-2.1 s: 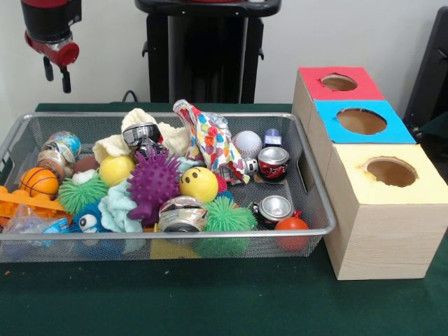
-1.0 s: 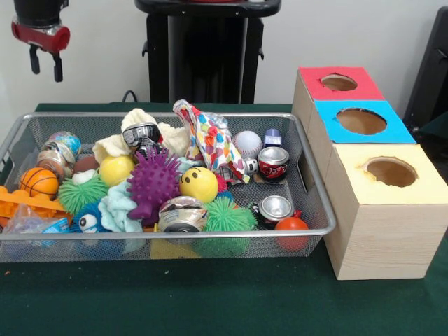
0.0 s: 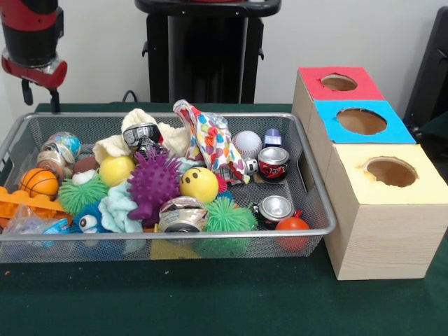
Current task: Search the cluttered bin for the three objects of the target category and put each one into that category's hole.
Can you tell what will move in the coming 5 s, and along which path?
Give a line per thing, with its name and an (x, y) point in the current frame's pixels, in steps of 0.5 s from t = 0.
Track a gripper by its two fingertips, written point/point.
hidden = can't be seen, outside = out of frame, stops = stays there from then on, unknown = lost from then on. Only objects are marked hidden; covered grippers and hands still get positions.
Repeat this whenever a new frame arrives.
plush tiger: (7, 218) (7, 218) (7, 218) (7, 218) (7, 218) (7, 218) (7, 218) (7, 218) (11, 216) (17, 211) (17, 211)
green spiky ball with eyes: (83, 192) (83, 192) (83, 192) (83, 192) (83, 192) (83, 192) (83, 192) (82, 193) (77, 194) stops
orange toy brick: (29, 207) (29, 207) (29, 207) (29, 207) (29, 207) (29, 207) (29, 207) (29, 206) (30, 199) (36, 188) (40, 189)
yellow tennis ball: (117, 171) (117, 171) (117, 171) (117, 171) (117, 171) (117, 171) (117, 171) (116, 171) (112, 174) (106, 176) (106, 176)
gripper: (49, 113)/(29, 106) (43, 114)/(23, 106) (42, 111)/(21, 103) (44, 111)/(21, 102) (25, 102)/(1, 91) (46, 133)/(19, 122) (90, 175)/(63, 165) (94, 187)/(68, 177) (67, 189)/(43, 178) (49, 193)/(26, 179) (50, 194)/(27, 180)

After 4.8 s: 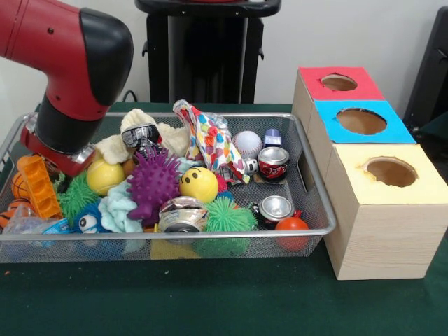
plush tiger: (17, 211) (17, 212) (15, 212) (13, 214) (12, 216) (12, 216) (14, 214) (20, 212) (31, 209) (44, 202) (50, 196)
green spiky ball with eyes: (75, 196) (75, 196) (73, 198) (71, 199) (69, 200) (68, 200) (67, 200) (67, 199) (74, 196) (84, 191) (87, 187)
orange toy brick: (40, 189) (40, 189) (38, 191) (33, 193) (27, 194) (25, 195) (22, 196) (25, 198) (38, 197) (56, 193) (67, 192)
gripper: (50, 193)/(28, 180) (50, 195)/(28, 181) (47, 200)/(25, 185) (38, 212)/(16, 198) (28, 223)/(5, 210) (28, 226)/(5, 213) (14, 221)/(12, 220) (14, 221)/(12, 220) (24, 215)/(22, 214) (51, 197)/(49, 196) (53, 193)/(51, 191)

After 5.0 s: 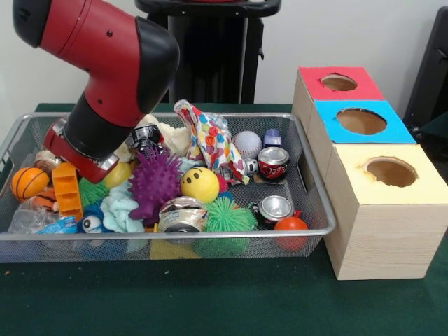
plush tiger: (50, 197) (49, 180) (45, 156) (36, 135) (28, 130) (38, 136) (64, 145) (87, 152) (111, 157) (125, 154) (131, 149)
green spiky ball with eyes: (87, 188) (85, 185) (77, 174) (68, 161) (62, 159) (71, 166) (93, 174) (106, 177) (118, 180) (127, 178) (131, 176)
orange toy brick: (67, 192) (66, 192) (63, 191) (57, 194) (49, 196) (45, 197) (46, 197) (46, 197) (47, 196) (48, 199) (48, 207)
yellow tennis ball: (114, 174) (114, 173) (112, 175) (97, 185) (80, 191) (71, 189) stops
gripper: (53, 193)/(51, 191) (54, 182)/(52, 181) (51, 150)/(49, 148) (40, 125)/(38, 123) (32, 123)/(30, 121) (41, 130)/(39, 128) (71, 140)/(69, 138) (84, 143)/(82, 141) (119, 154)/(117, 152) (130, 148)/(128, 146) (136, 143)/(134, 141)

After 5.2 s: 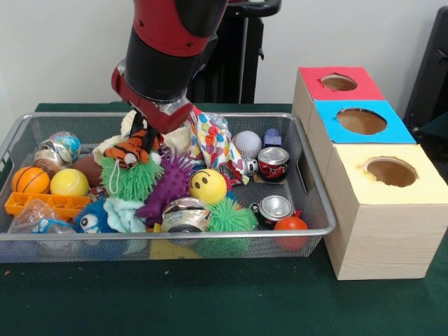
plush tiger: (131, 150) (130, 154) (129, 158) (108, 142) (106, 138) (106, 138) (106, 138) (110, 139) (119, 142) (128, 146) (141, 149)
green spiky ball with eyes: (132, 176) (129, 178) (128, 180) (101, 180) stops
crushed black can: (146, 143) (146, 143) (146, 143) (141, 143) (139, 144) (140, 144) (140, 144) (142, 143) (149, 142) (158, 140) (172, 140)
gripper: (135, 145)/(133, 143) (134, 151)/(132, 149) (133, 154)/(131, 153) (143, 162)/(123, 145) (138, 161)/(119, 144) (90, 145)/(73, 128) (64, 119)/(49, 103) (84, 141)/(68, 127) (100, 153)/(82, 140) (110, 157)/(91, 144) (138, 164)/(119, 152)

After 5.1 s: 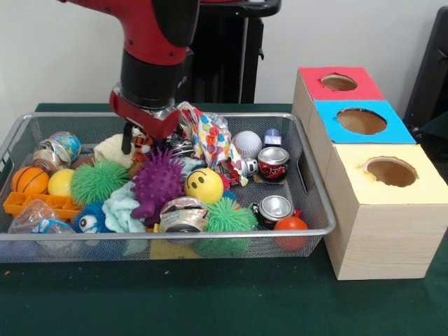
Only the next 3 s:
plush tiger: (143, 149) (146, 153) (130, 149) (98, 122) (120, 91) (141, 98) (166, 116)
cream cloth: (137, 144) (137, 144) (133, 142) (131, 136) stops
gripper: (146, 167)/(127, 155) (143, 169)/(139, 167) (126, 168)/(123, 166) (87, 130)/(84, 128) (115, 101)/(111, 99) (132, 112)/(128, 109) (163, 130)/(159, 127)

